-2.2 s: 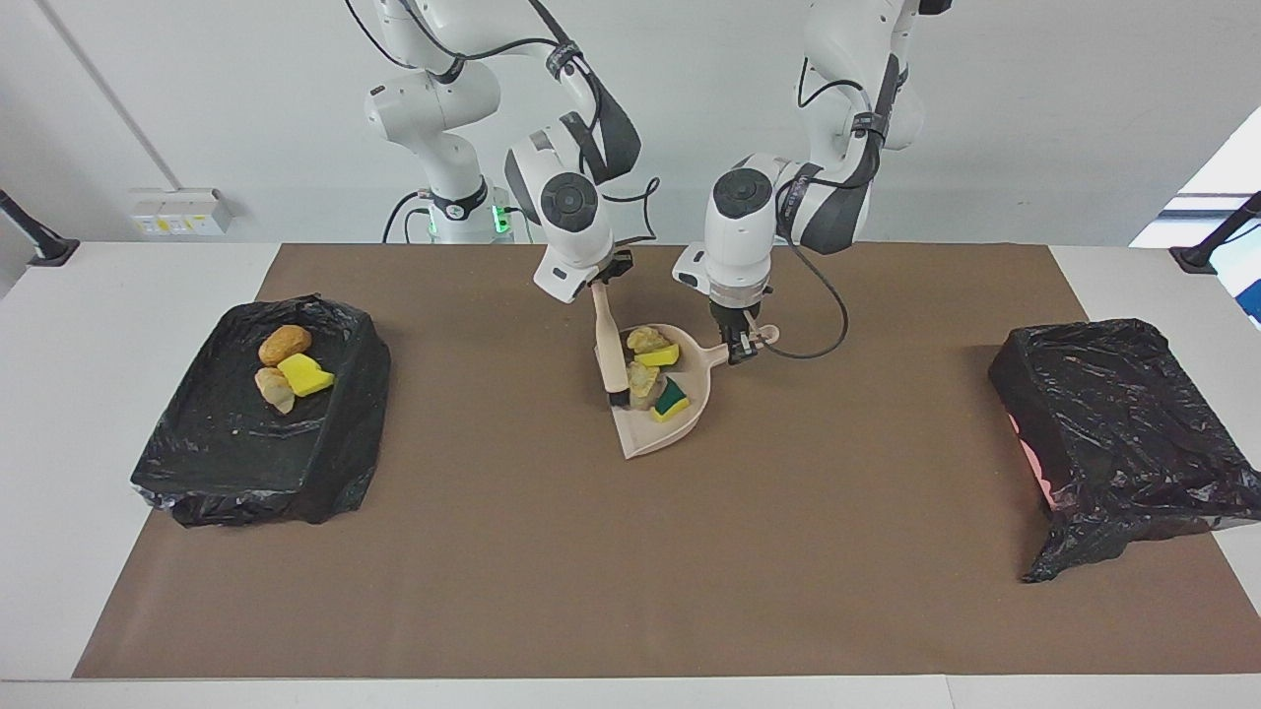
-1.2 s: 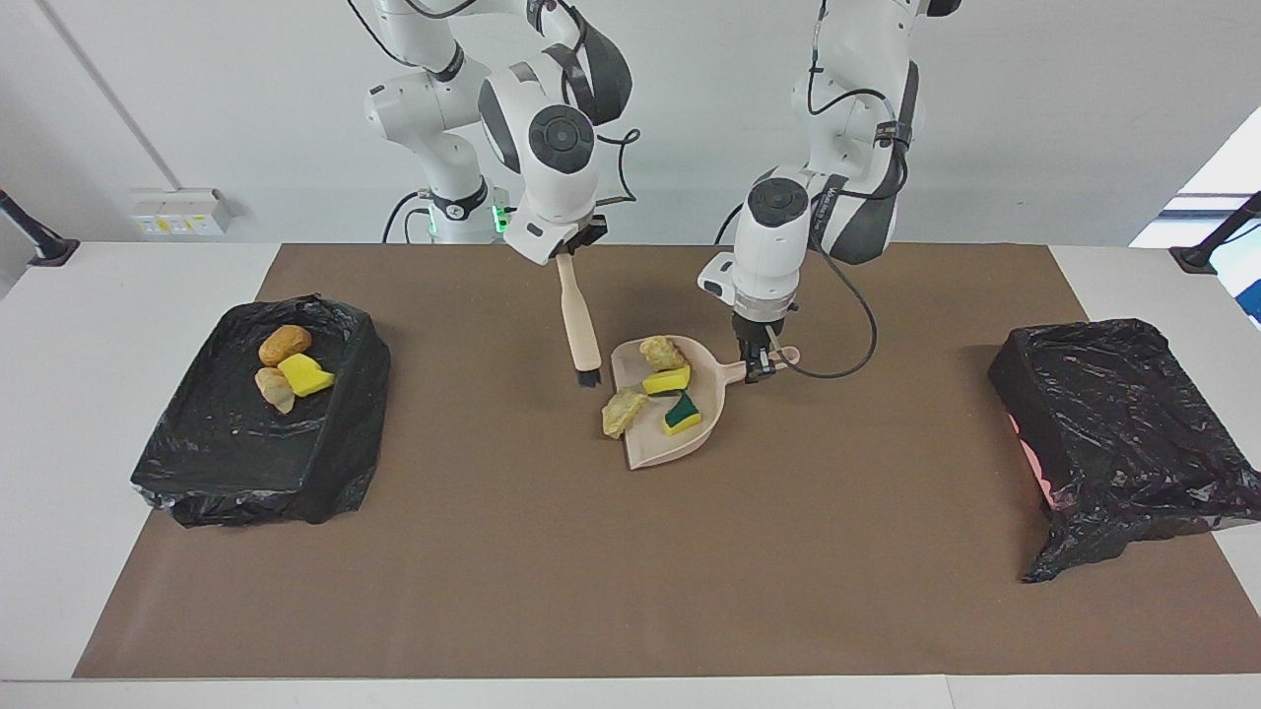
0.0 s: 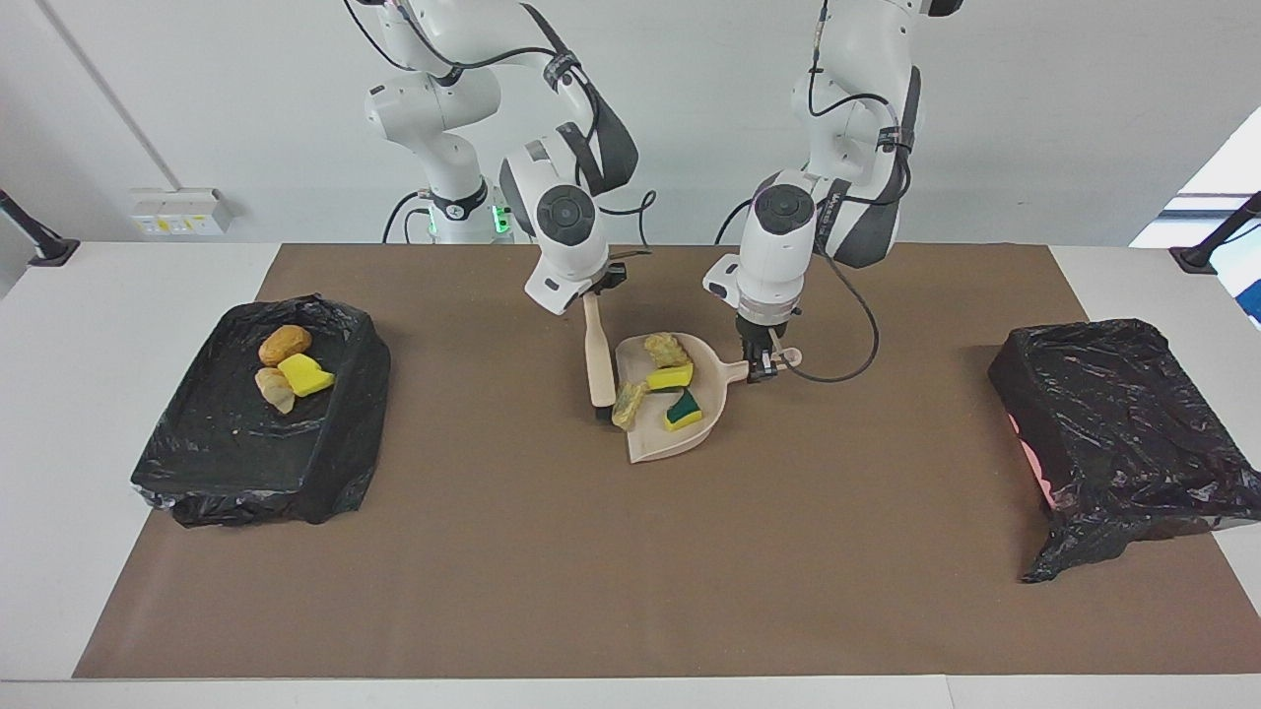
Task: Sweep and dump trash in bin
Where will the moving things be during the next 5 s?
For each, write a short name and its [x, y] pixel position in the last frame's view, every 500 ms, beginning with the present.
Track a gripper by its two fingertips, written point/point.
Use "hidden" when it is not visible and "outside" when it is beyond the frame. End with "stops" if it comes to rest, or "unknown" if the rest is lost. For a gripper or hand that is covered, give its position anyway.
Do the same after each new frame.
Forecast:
wooden-handled brush: [597, 353] [626, 339] [622, 303] [634, 287] [623, 285] stops
beige dustpan: [678, 392] [684, 393] [773, 409] [866, 419] [976, 423] [1116, 421] [1152, 418] [1189, 390] [1214, 362] [1219, 340] [1185, 344]
crumpled yellowish scrap: [666, 349] [672, 350] [757, 363] [839, 369] [938, 372] [1066, 371] [1103, 366] [1085, 355] [1075, 349] stops
crumpled yellowish scrap: [628, 402] [662, 392] [745, 413] [841, 427] [954, 433] [1097, 433] [1137, 429] [1128, 418] [1131, 415] [1147, 421] [1155, 423]
yellow sponge piece: [670, 376] [694, 372] [783, 387] [874, 391] [979, 390] [1112, 386] [1150, 382] [1159, 370] [1152, 361] [1123, 367] [1107, 382]
green and yellow sponge piece: [682, 412] [690, 403] [781, 420] [882, 428] [995, 429] [1139, 422] [1178, 418] [1184, 408] [1180, 396] [1162, 389] hidden
robot's left gripper: [748, 366]/[753, 381] [766, 372]/[770, 388] [844, 382]/[851, 398] [954, 378]/[967, 394] [1082, 370]/[1101, 385] [1200, 356]/[1223, 370] outside outside outside outside outside
robot's right gripper: [610, 282]/[624, 281] [607, 278]/[622, 276] [614, 238]/[629, 238] [625, 235]/[639, 235] [612, 236]/[625, 237] [606, 238]/[631, 238] [585, 263]/[634, 263] [530, 293]/[586, 297] [471, 284]/[533, 289] [422, 265]/[488, 273] [387, 261]/[451, 271]

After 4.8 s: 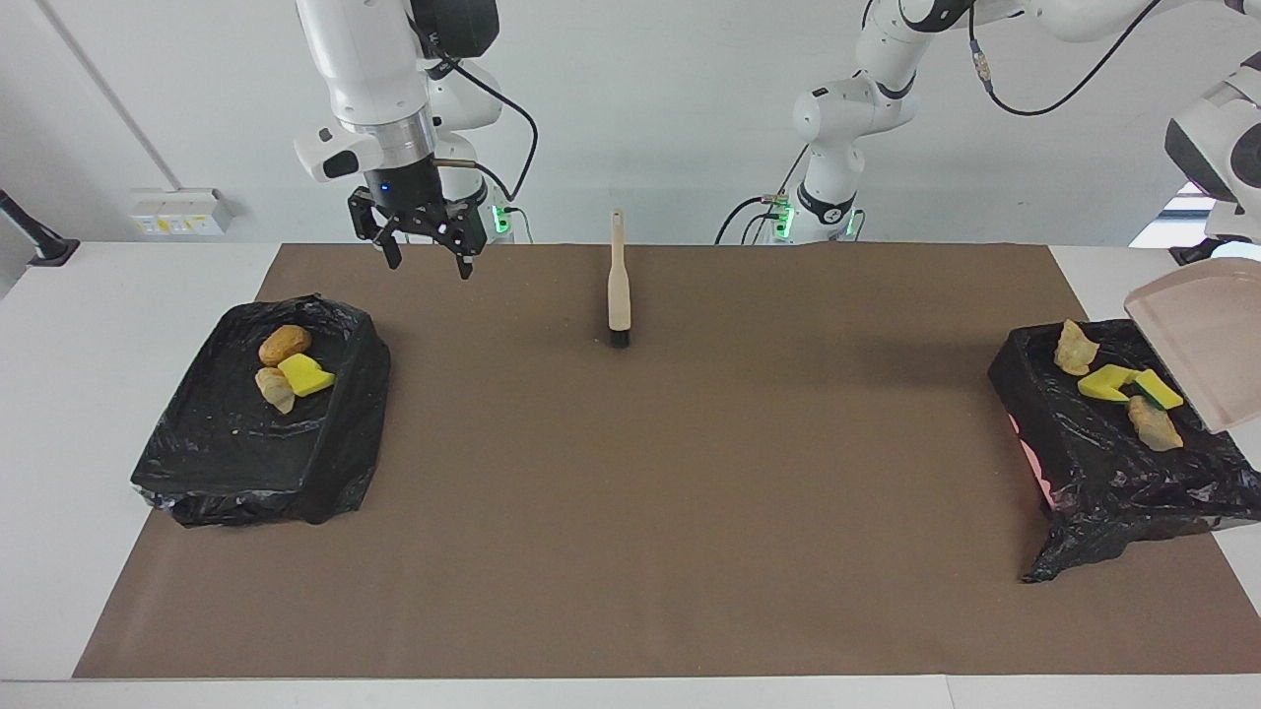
beige dustpan: [1216, 337] [1124, 360] [975, 397] [855, 427] [723, 471] [662, 486] [632, 496] stops
robot's left gripper: outside [1235, 290]/[1252, 308] [1038, 327]/[1056, 343] [879, 339]/[899, 350] [729, 383]/[750, 388] [645, 403]/[665, 405] [624, 415]/[644, 417] [620, 418]/[641, 420] [631, 406]/[688, 409] [749, 358]/[812, 362] [897, 274]/[969, 283]
robot's right gripper: [399, 265]/[465, 274] [360, 252]/[423, 262] [286, 235]/[351, 241] [274, 231]/[343, 235] [283, 227]/[350, 231] [272, 221]/[340, 224] [266, 221]/[335, 224] stops

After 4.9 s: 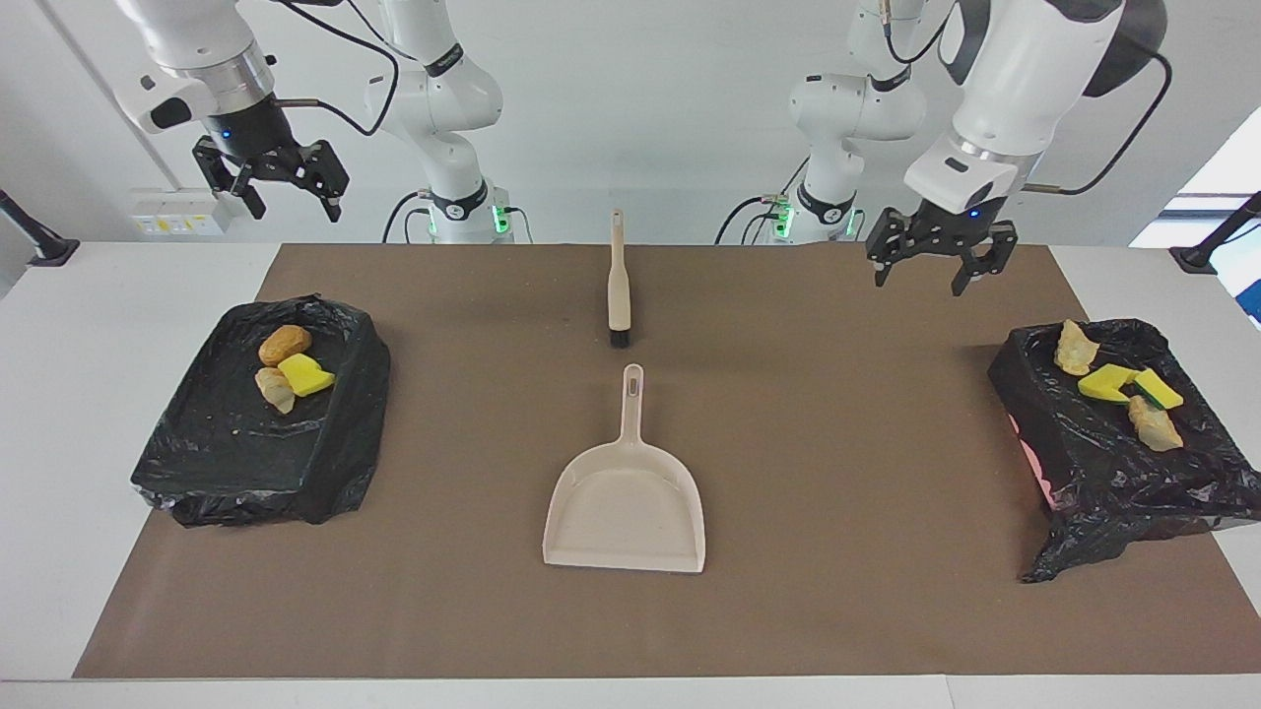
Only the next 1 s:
robot's left gripper: [885, 282]/[956, 290] [957, 233]/[1032, 239] [949, 224]/[1023, 231]

